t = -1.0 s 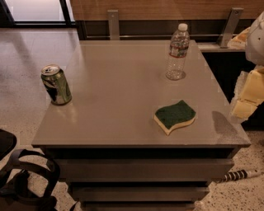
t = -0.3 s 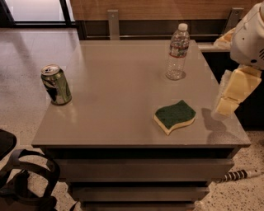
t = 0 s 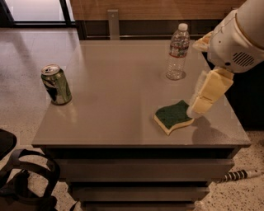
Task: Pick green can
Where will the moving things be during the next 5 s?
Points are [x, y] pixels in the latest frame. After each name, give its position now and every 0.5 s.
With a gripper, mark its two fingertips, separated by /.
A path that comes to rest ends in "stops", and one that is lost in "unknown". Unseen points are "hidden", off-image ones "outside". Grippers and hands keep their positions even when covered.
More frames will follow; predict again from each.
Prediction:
robot gripper: [191, 114]/[193, 46] [148, 114]/[163, 53] [111, 108]/[134, 54] [96, 108]/[119, 51] [88, 104]/[112, 50] [78, 102]/[101, 51] [66, 102]/[91, 55] [55, 103]/[81, 58] [47, 96]/[67, 68] [46, 94]/[61, 72] [45, 93]/[56, 76]

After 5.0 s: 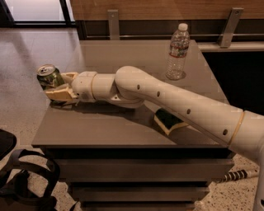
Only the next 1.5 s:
green soda can: [53, 84] [51, 82] [46, 71] [43, 62]
robot gripper: [45, 93]/[56, 76] [44, 91]/[54, 74] [39, 82]/[50, 62] [37, 74]/[47, 53]

